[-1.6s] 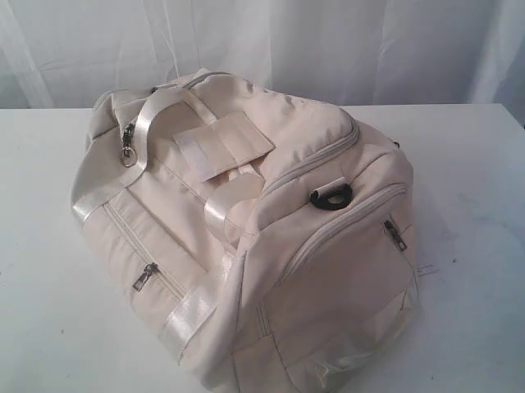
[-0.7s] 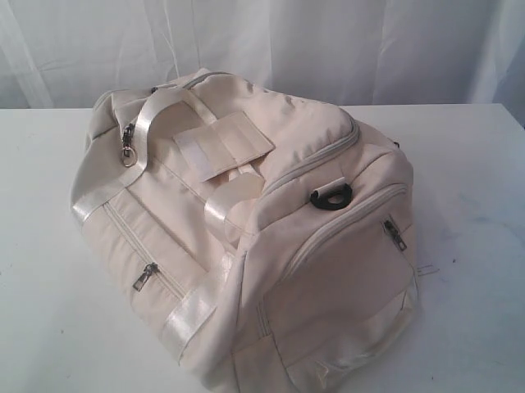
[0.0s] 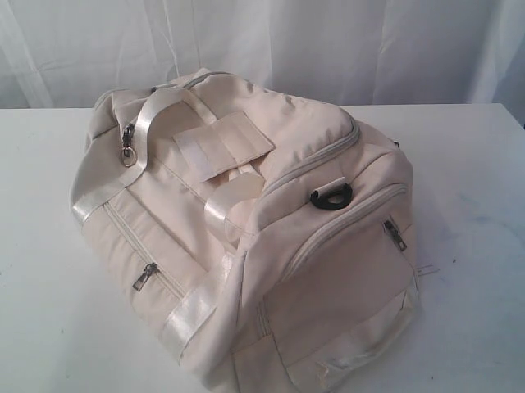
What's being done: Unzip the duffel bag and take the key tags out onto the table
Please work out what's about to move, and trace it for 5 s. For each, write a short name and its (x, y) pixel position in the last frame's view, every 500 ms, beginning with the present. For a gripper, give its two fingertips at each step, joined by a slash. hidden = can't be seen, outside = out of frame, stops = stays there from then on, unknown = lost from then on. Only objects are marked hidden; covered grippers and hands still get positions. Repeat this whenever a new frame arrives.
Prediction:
cream duffel bag: (250, 225) (250, 225) (250, 225) (249, 226) (245, 232) (233, 243) (226, 252) (226, 253) (226, 253) (224, 252) (220, 251)
robot's left gripper: outside (10, 144)/(13, 144) (57, 150)/(94, 154) (93, 173)/(96, 173) (74, 196)/(77, 196) (48, 264)/(52, 264) (41, 297)/(45, 296) (43, 294)/(47, 293) (50, 287)/(54, 287) (46, 284)/(50, 284) (37, 277)/(42, 277)
robot's right gripper: outside (409, 172)/(409, 172) (402, 200)/(402, 200) (401, 206)/(401, 206) (374, 206)/(386, 203) (344, 199)/(385, 188) (196, 190)/(231, 171) (108, 233)/(137, 202) (84, 289)/(102, 229) (73, 293)/(92, 236) (70, 286)/(87, 239)

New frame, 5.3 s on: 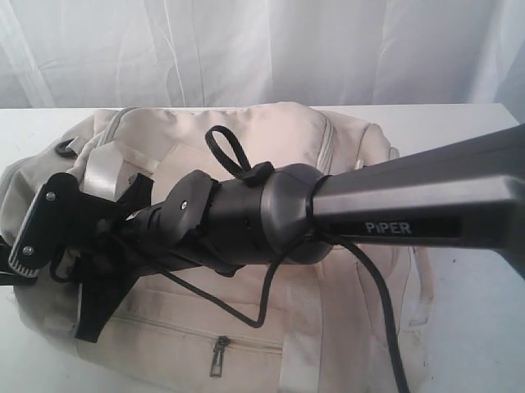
robot's left gripper: (37, 274)/(41, 274) (32, 282)/(54, 280) outside/(31, 283) outside outside outside/(7, 241) outside/(42, 219) (31, 222)/(37, 217) stops
robot's right gripper: (72, 279)/(85, 250) (52, 274)/(82, 224) (61, 267)/(93, 217) (59, 246)/(96, 211) (75, 240)/(103, 218) (95, 250)/(118, 224) (67, 274)/(102, 226) (57, 283)/(89, 233) (70, 265)/(103, 226) (74, 256)/(109, 219) (79, 263)/(107, 231)

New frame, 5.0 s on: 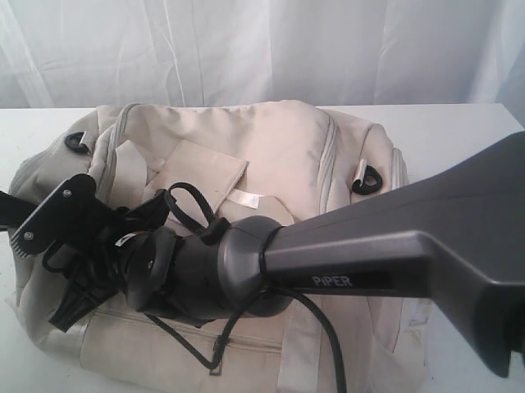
robot's left gripper: (35, 224)/(40, 219) (35, 224)/(41, 219) (36, 223)/(41, 219) (36, 224)/(42, 220) (36, 224)/(42, 220) (36, 226)/(41, 221) (32, 239)/(38, 233) (29, 236)/(36, 231) (13, 137)/(42, 115) (94, 83)/(132, 101) (135, 98)/(167, 114)
robot's right gripper: (79, 263)/(107, 231) (86, 245)/(88, 244) (80, 210)/(81, 209) (100, 157)/(101, 156) (110, 131)/(111, 130) (124, 106)/(125, 105) (161, 94)/(162, 94) (183, 98)/(184, 97) (175, 98)/(176, 98) (172, 88)/(173, 88) (167, 82)/(168, 82)

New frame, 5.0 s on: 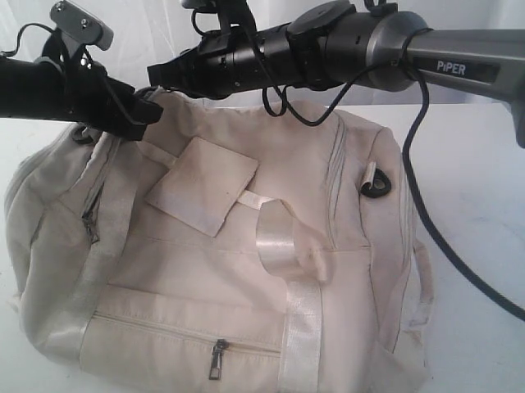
robot's left gripper: (135, 98)/(167, 114) (140, 96)/(146, 98) (131, 84)/(137, 87) (129, 83)/(135, 86) (126, 82)/(132, 85) (125, 88)/(131, 91) (123, 88)/(129, 91) (124, 88)/(131, 91) (135, 67)/(171, 83) (239, 84)/(259, 118) (309, 86)/(326, 124)
robot's right gripper: (167, 82)/(168, 82) (176, 74)/(177, 74) (203, 61)/(204, 61) (246, 84)/(247, 84) (282, 66)/(283, 66) (336, 72)/(336, 72) (357, 80)/(358, 80) (380, 109)/(381, 109) stops

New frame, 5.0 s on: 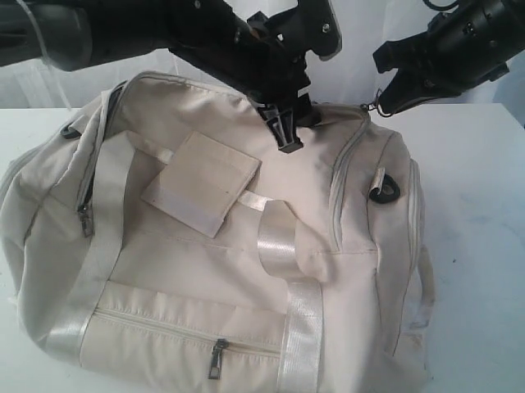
robot's left gripper: (309, 86)/(326, 124) (324, 115)/(326, 121) (296, 110)/(299, 115) (289, 110)/(291, 115) (249, 109)/(262, 133) (275, 100)/(293, 139) (306, 101)/(313, 113) (292, 105)/(294, 109) (275, 98)/(277, 102) (273, 97)/(275, 100) (270, 95)/(271, 99)
robot's right gripper: (383, 107)/(384, 107) (382, 113)/(382, 113) (367, 116)/(368, 117) (362, 124)/(363, 124) (364, 121)/(365, 122) (365, 121)/(366, 121) (365, 121)/(366, 121) (361, 122)/(361, 122) (351, 131)/(352, 131) (335, 150)/(335, 150) (331, 163)/(331, 163)

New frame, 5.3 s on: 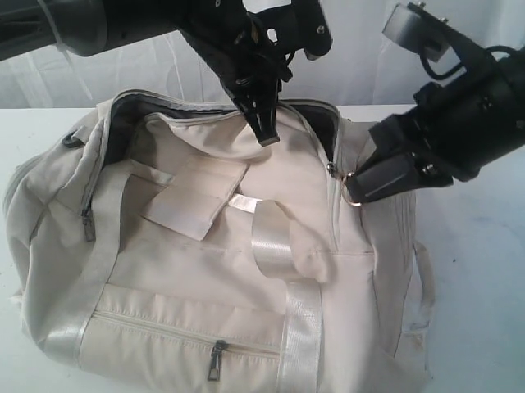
robot's left gripper: (269, 96)/(271, 100) (266, 101)/(268, 105) (264, 107)/(266, 110) (285, 161)/(288, 164) (361, 157)/(366, 160) (411, 342)/(418, 350) outside outside (257, 244)/(303, 320) (155, 95)/(158, 99) (130, 117)/(133, 118)
robot's right gripper: (349, 192)/(350, 192) (379, 292)/(380, 291) (381, 325)/(392, 319) (361, 265)/(399, 250) (426, 206)/(479, 196) (477, 175)/outside (481, 178)/outside (474, 183)/outside (472, 198)/outside (471, 202)/(504, 196) (517, 168)/(517, 168)

